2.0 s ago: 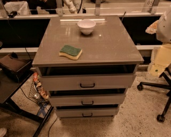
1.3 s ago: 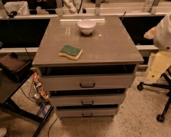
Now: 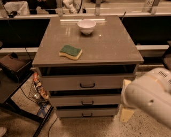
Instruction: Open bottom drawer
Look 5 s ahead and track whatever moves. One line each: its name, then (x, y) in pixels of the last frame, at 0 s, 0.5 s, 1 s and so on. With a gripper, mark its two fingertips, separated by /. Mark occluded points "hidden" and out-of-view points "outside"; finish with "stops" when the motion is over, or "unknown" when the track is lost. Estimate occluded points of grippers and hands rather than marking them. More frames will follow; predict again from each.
robot gripper with yellow fingers: (125, 80)/(123, 121) (122, 93)/(121, 133) (122, 98)/(119, 136) (116, 104)/(116, 136) (112, 108)/(113, 136) (109, 111)/(110, 136) (108, 111)/(110, 136) (106, 111)/(107, 136) (102, 111)/(103, 136) (97, 114)/(99, 136) (94, 114)/(96, 136)

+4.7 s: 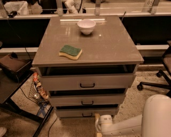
grey drawer with black handle: (87, 112) (87, 112) (87, 112) (87, 112) (87, 112) (87, 112) (87, 112) (87, 113) (87, 115) (87, 116) (87, 117)
robot gripper with yellow fingers: (96, 114)/(99, 136) (93, 114)/(95, 136) (89, 115)/(92, 136) (87, 115)/(89, 136) (85, 114)/(88, 135) (85, 113)/(87, 131) (86, 115)/(87, 124) (87, 117)/(87, 120) (87, 121)/(87, 124) (87, 124)/(87, 127) (87, 125)/(87, 128)

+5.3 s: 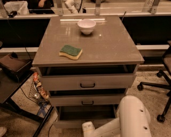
robot gripper with yellow fingers: (87, 127)/(87, 129) (87, 128)/(88, 130) (88, 128)/(88, 131) (92, 133)/(92, 135) (96, 132)/(96, 135) (100, 130)/(100, 132) (104, 127)/(104, 129) (102, 120)/(103, 122) (102, 113)/(103, 116) stops

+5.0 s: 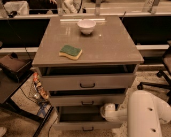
grey drawer with black handle: (87, 118) (87, 119) (87, 122) (87, 123) stops
robot gripper with yellow fingers: (103, 113)/(104, 115) (106, 121)/(107, 122) (110, 129)/(111, 130) (113, 132)/(115, 134) (115, 135)/(117, 136) (113, 133)/(114, 135) (108, 127)/(109, 130) (105, 126)/(107, 128) (108, 122)/(110, 124) stops

